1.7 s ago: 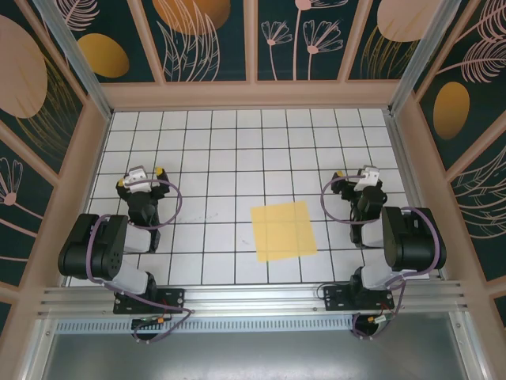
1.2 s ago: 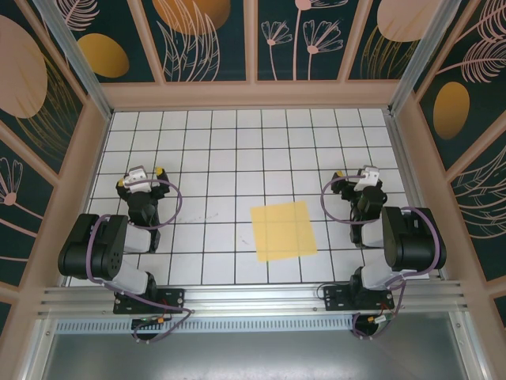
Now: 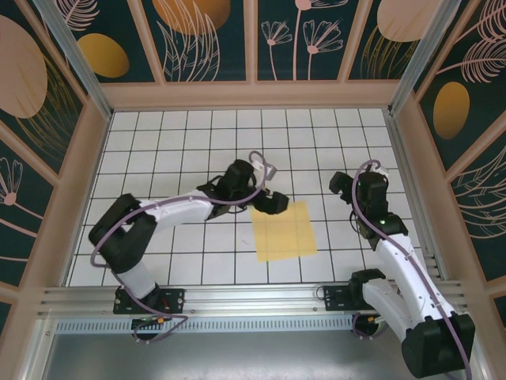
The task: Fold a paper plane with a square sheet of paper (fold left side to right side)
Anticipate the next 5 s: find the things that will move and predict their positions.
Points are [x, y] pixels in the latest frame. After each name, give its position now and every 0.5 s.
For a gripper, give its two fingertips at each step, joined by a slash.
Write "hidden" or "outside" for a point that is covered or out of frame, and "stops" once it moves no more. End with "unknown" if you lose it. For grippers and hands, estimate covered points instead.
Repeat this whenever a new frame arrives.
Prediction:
yellow paper sheet: [284, 231] [284, 216] [283, 200] [283, 194] [283, 194] [283, 194] [283, 194] [281, 194] [285, 186] [297, 164] [290, 149]
robot's left gripper: [269, 192]/[287, 201] [277, 210]/[295, 218] [275, 187]/[293, 195] [273, 174]/[292, 184] [264, 187]/[282, 192] [265, 194]/[283, 198] [265, 194]/[282, 198] [264, 194]/[281, 198] [244, 170]/[262, 172] [240, 166]/[250, 156] [258, 163]/[261, 151]
robot's right gripper: [340, 177]/[365, 191] [346, 181]/[372, 195] [346, 182]/[372, 195] [338, 185]/[364, 198] [312, 189]/[334, 202] [295, 190]/[317, 201] [292, 191]/[312, 202] [288, 191]/[300, 197] [286, 190]/[291, 194] [298, 162]/[299, 165] [294, 146]/[293, 149]

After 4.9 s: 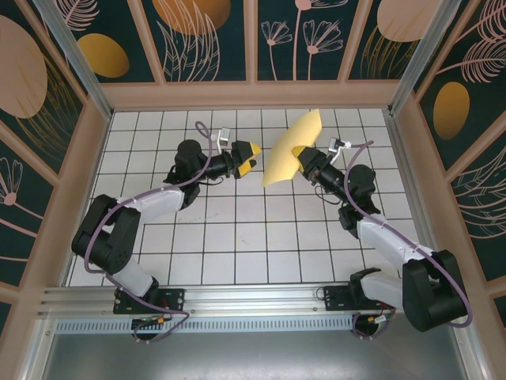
yellow paper sheet: [292, 148] [285, 153] [277, 168] [268, 208] [266, 207] [276, 205] [289, 204] [287, 204] [283, 205] [273, 207] [265, 207]
robot's left gripper: [255, 162]/[259, 151] [263, 158]/[264, 152] [260, 172]/[260, 172] [244, 210]/[245, 210] [244, 207]/[247, 206] [259, 194]/[268, 190] [267, 197]/[274, 193] [265, 198]/[273, 194] [261, 201]/[266, 199] [255, 203]/[255, 202] [243, 202]/[244, 202]
robot's right gripper: [294, 149]/[294, 152] [291, 147]/[290, 150] [297, 162]/[303, 175] [296, 187]/[308, 197] [280, 199]/[291, 207] [281, 197]/[292, 206] [286, 189]/[295, 198] [284, 198]/[295, 207] [283, 199]/[295, 207] [280, 189]/[292, 196] [272, 198]/[284, 205]

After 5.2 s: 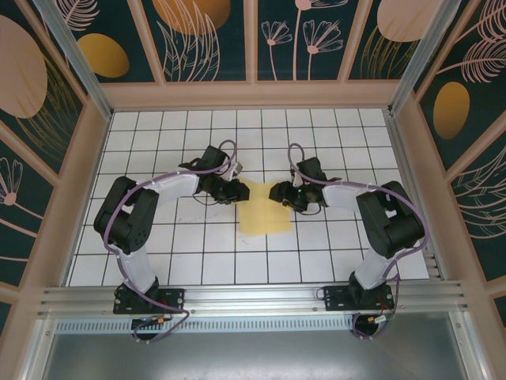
yellow paper sheet: [263, 207] [271, 206] [273, 206] stops
robot's left gripper: [244, 200]/[249, 199] [261, 195]/[270, 191] [263, 198]/[272, 193] [264, 195]/[272, 191] [264, 194]/[272, 190] [257, 192]/[267, 188] [258, 201]/[267, 198] [261, 204]/[269, 201] stops
robot's right gripper: [271, 198]/[283, 204] [271, 198]/[283, 204] [277, 197]/[288, 205] [280, 190]/[288, 197] [275, 199]/[278, 201] [282, 202]/[282, 202] [284, 205]/[285, 206] [284, 205]/[285, 205] [286, 203]/[290, 206] [301, 195]/[308, 200] [301, 197]/[307, 202]

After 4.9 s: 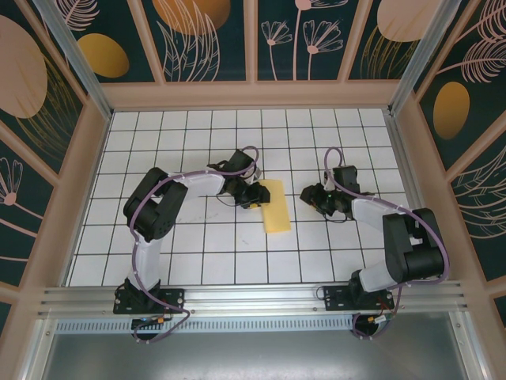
robot's left gripper: [260, 205]/[268, 203] [260, 205]/[268, 203] [260, 205]/[268, 203] [260, 205]/[268, 203] [251, 192]/[262, 190] [271, 198]/[277, 196] [264, 204]/[270, 203] [250, 202]/[257, 201] [265, 195]/[270, 194] [264, 199]/[270, 198] [255, 189]/[263, 188]
robot's right gripper: [301, 197]/[308, 202] [295, 199]/[300, 202] [280, 204]/[283, 206] stops

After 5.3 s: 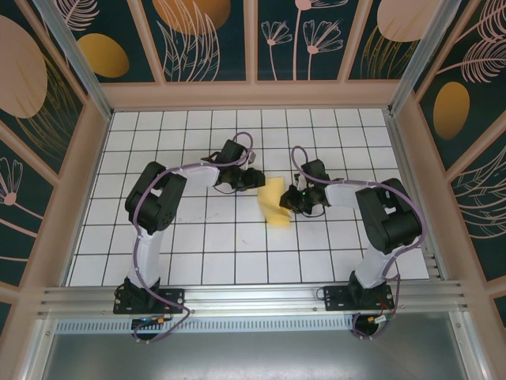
robot's left gripper: [256, 185]/[263, 184] [253, 178]/[260, 176] [263, 188]/[270, 187] [258, 184]/[266, 183] [248, 180]/[255, 178] [261, 193]/[268, 192] [261, 195]/[268, 194] [261, 195]/[268, 194] [261, 195]/[268, 194] [260, 196]/[268, 195] [264, 205]/[271, 204]
robot's right gripper: [281, 206]/[284, 207] [281, 206]/[284, 207] [281, 206]/[284, 207] [281, 206]/[284, 207] [281, 206]/[283, 207] [281, 206]/[283, 207] [282, 203]/[285, 204] [276, 183]/[279, 184] stops

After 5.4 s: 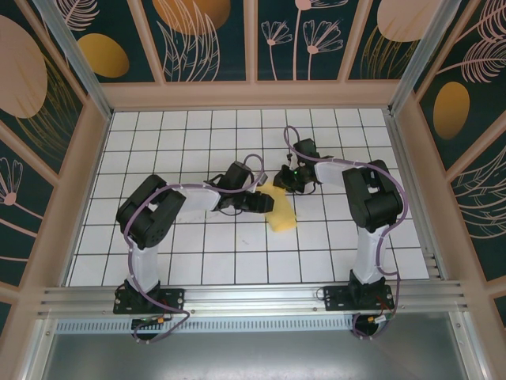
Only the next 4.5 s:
robot's left gripper: [266, 208]/[274, 208] [269, 211]/[277, 212] [275, 216]/[283, 218] [282, 224]/[291, 226] [288, 230]/[297, 233] [291, 231]/[300, 234] [287, 219]/[297, 223] [281, 222]/[291, 225] [286, 228]/[296, 232] [290, 235]/[299, 240]

